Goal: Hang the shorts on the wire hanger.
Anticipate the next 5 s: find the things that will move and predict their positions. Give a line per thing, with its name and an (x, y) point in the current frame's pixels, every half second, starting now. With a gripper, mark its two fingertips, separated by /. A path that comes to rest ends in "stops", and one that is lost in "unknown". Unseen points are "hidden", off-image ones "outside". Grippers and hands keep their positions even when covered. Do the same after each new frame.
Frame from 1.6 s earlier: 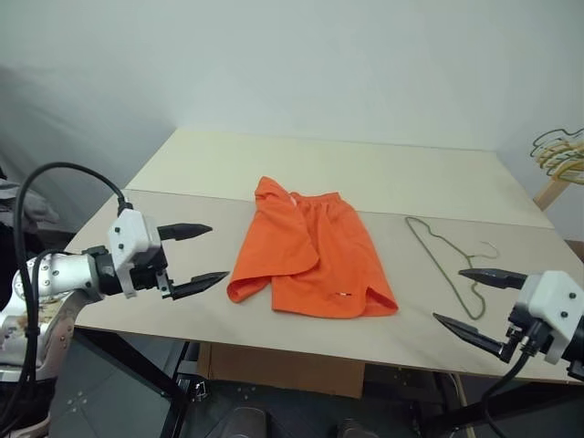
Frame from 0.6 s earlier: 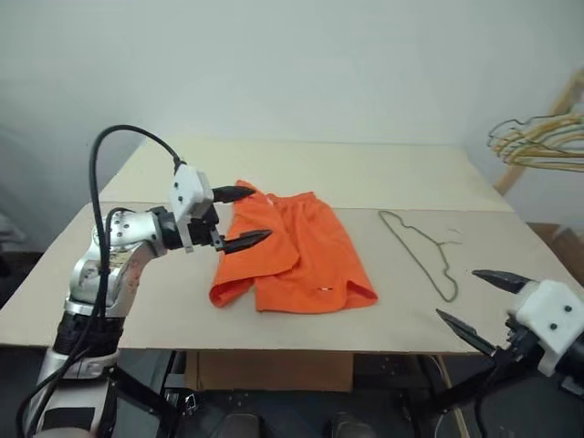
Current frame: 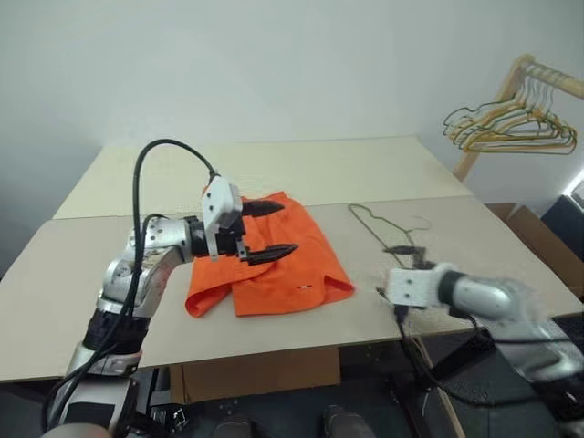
orange shorts: (267, 255) (274, 255) (281, 254) (284, 254) (282, 254) (272, 252) (252, 246) (256, 251) (247, 251) (234, 249) (226, 250)
olive green wire hanger: (395, 242) (403, 245) (411, 247) (416, 249) (418, 250) (426, 253) (438, 257) (445, 258) (433, 253) (423, 249) (430, 252)
left gripper: (285, 207)/(299, 245) (277, 210)/(293, 249) (269, 213)/(287, 252) (262, 215)/(282, 253) (253, 212)/(276, 250) (249, 207)/(273, 246) (236, 192)/(261, 230) (249, 246)/(267, 283) (252, 287)/(261, 309) (237, 299)/(238, 303) (213, 291)/(211, 295)
right gripper: (382, 250)/(376, 289) (373, 256)/(371, 287) (363, 262)/(367, 285) (354, 266)/(366, 289) (327, 267)/(343, 288) (300, 285)/(305, 289) (245, 281)/(251, 289) (296, 268)/(303, 294) (324, 259)/(329, 294) (328, 249)/(331, 282) (309, 237)/(315, 256)

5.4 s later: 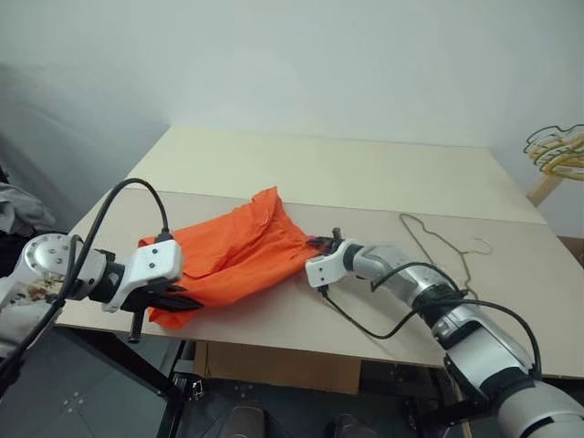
orange shorts: (231, 259) (248, 265) (271, 272) (283, 59) (318, 171) (288, 248) (279, 274) (279, 285) stops
olive green wire hanger: (447, 258) (451, 260) (433, 254) (445, 251) (440, 251) (407, 242) (409, 242) (409, 242) (411, 245) (412, 248) (408, 224)
left gripper: (203, 304)/(201, 308) (203, 309)/(201, 313) (206, 240)/(204, 245) (202, 6)/(200, 12) (251, 168)/(249, 172) (222, 300)/(221, 304) (221, 334)/(216, 348) (223, 281)/(206, 334) (241, 254)/(234, 305) (260, 228)/(262, 275) (275, 200)/(283, 243)
right gripper: (306, 242)/(308, 245) (335, 262)/(338, 266) (366, 253)/(367, 258) (361, 27)/(364, 33) (390, 179)/(390, 184) (364, 274)/(366, 279) (372, 297)/(372, 309) (405, 274)/(397, 313) (416, 272)/(412, 297) (427, 270)/(426, 281) (435, 241)/(437, 245)

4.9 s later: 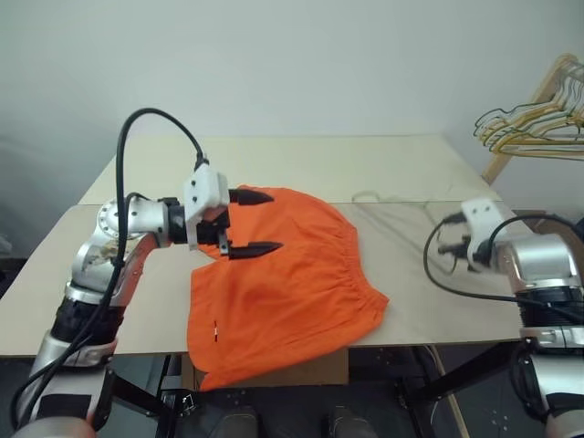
olive green wire hanger: (415, 228) (382, 207) (348, 186) (335, 172) (332, 180) (331, 186) (329, 191) (329, 195) (329, 197) (399, 228) (433, 262)
left gripper: (275, 199)/(283, 245) (278, 206)/(283, 239) (282, 213)/(284, 234) (281, 218)/(280, 226) (274, 214)/(273, 219) (272, 216)/(270, 220) (271, 218)/(269, 222) (273, 218)/(271, 223) (275, 219)/(273, 224) (282, 190)/(283, 222) (291, 194)/(292, 240)
right gripper: (437, 248)/(439, 252) (427, 214)/(428, 218) (417, 181)/(418, 185) (413, 168)/(411, 183) (411, 183)/(400, 222) (401, 192)/(390, 232) (399, 190)/(389, 227) (388, 198)/(381, 228) (381, 220)/(379, 225) (424, 275)/(424, 279) (439, 318)/(440, 322)

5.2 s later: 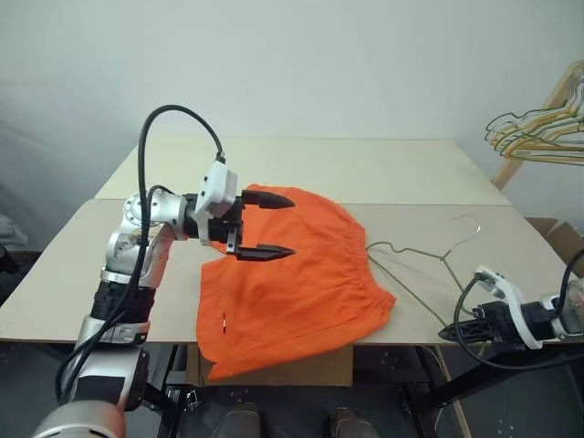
orange shorts: (287, 281) (287, 283) (286, 285) (286, 287) (281, 286) (275, 286) (272, 282) (268, 278) (258, 281) (255, 283) (253, 283)
olive green wire hanger: (436, 277) (426, 276) (414, 274) (401, 272) (385, 263) (367, 265) (354, 232) (335, 201) (305, 204) (299, 206) (297, 201)
left gripper: (295, 204)/(296, 252) (289, 206)/(290, 253) (284, 209)/(285, 255) (278, 211)/(279, 256) (277, 210)/(278, 256) (276, 209)/(276, 255) (272, 173)/(275, 221) (270, 143)/(271, 192) (270, 172)/(258, 215) (264, 194)/(254, 227) (256, 212)/(253, 216)
right gripper: (438, 332)/(439, 336) (432, 331)/(433, 335) (422, 328)/(423, 332) (412, 325)/(413, 329) (392, 314)/(394, 318) (375, 313)/(377, 317) (375, 282)/(376, 286) (372, 251)/(372, 254) (356, 246)/(356, 250) (355, 245)/(354, 249) (359, 237)/(356, 245)

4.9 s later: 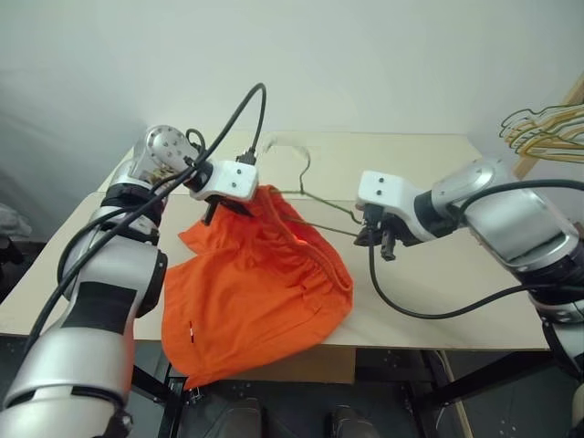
orange shorts: (253, 283) (254, 283) (251, 285) (249, 286) (252, 286) (292, 289) (301, 292) (299, 294) (296, 296) (292, 296) (291, 294)
olive green wire hanger: (296, 203) (302, 194) (301, 195) (302, 191) (302, 191) (293, 216) (292, 235) (293, 237) stops
left gripper: (255, 213)/(253, 216) (259, 212)/(256, 215) (260, 217)/(258, 221) (264, 215)/(261, 219) (264, 215)/(261, 219) (253, 227)/(251, 231) (248, 238)/(246, 241) (249, 239)/(246, 243) (249, 241)/(246, 245) (246, 235)/(243, 243) (253, 220)/(248, 238)
right gripper: (354, 240)/(353, 244) (381, 224)/(369, 248) (404, 237)/(376, 258) (353, 281)/(336, 297) (332, 287)/(333, 292) (386, 275)/(387, 279) (389, 266)/(389, 271) (358, 248)/(355, 264) (327, 231)/(320, 257) (303, 224)/(294, 247) (294, 231)/(291, 241)

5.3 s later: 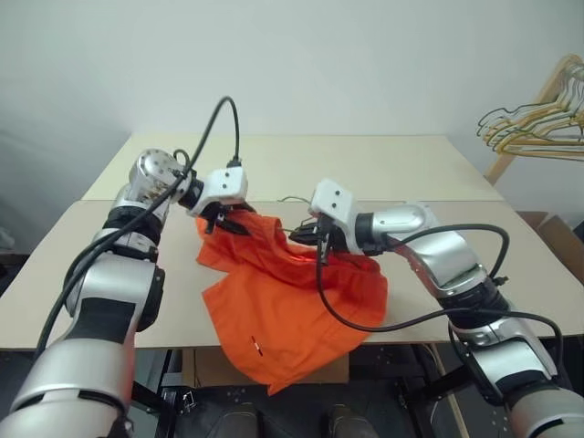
orange shorts: (291, 293) (292, 293) (295, 292) (296, 290) (302, 289) (312, 284) (324, 278) (330, 276) (329, 275) stops
olive green wire hanger: (294, 240) (297, 241) (303, 240) (309, 242) (316, 242) (318, 222) (321, 206) stops
left gripper: (256, 212)/(251, 235) (237, 209)/(229, 242) (230, 218)/(226, 233) (229, 211)/(226, 219) (226, 209)/(224, 223) (243, 198)/(239, 226) (270, 194)/(269, 229) (283, 212)/(283, 229) (282, 220)/(280, 225) stops
right gripper: (289, 235)/(288, 238) (297, 236)/(296, 239) (302, 234)/(301, 238) (311, 237)/(310, 241) (318, 239)/(318, 242) (321, 222)/(320, 225) (324, 205)/(323, 208) (325, 202)/(325, 206) (372, 186)/(362, 212) (397, 194)/(384, 224) (387, 227)/(379, 240)

